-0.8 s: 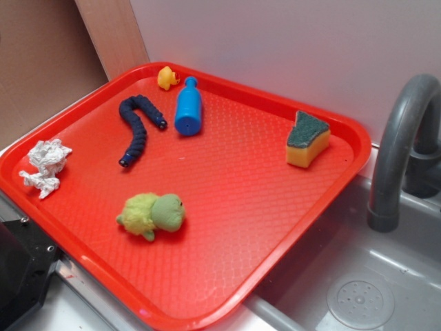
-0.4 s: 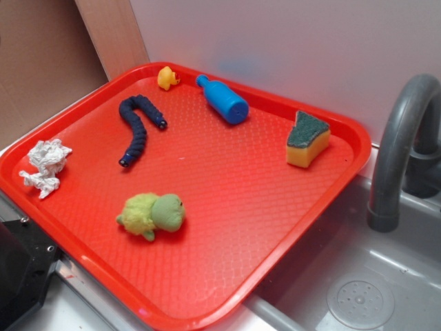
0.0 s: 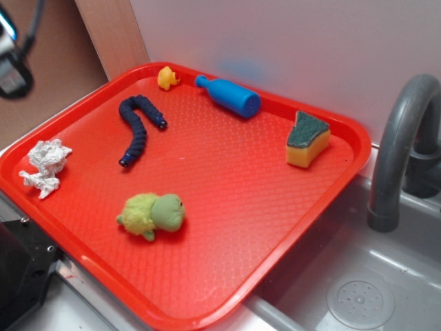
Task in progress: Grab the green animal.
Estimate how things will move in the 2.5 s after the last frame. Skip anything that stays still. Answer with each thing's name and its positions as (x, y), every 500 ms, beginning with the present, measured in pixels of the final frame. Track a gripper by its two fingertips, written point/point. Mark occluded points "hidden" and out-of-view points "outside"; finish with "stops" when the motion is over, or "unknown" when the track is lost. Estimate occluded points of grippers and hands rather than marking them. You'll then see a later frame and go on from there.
green plush turtle: (152, 215) (152, 215) (152, 215) (152, 215) (140, 174) (128, 134)
robot's right gripper: (15, 41)/(26, 76) (92, 94)/(92, 147) (145, 146)/(146, 195) (157, 187)/(153, 234) (155, 200)/(157, 236) (123, 108)/(144, 133)

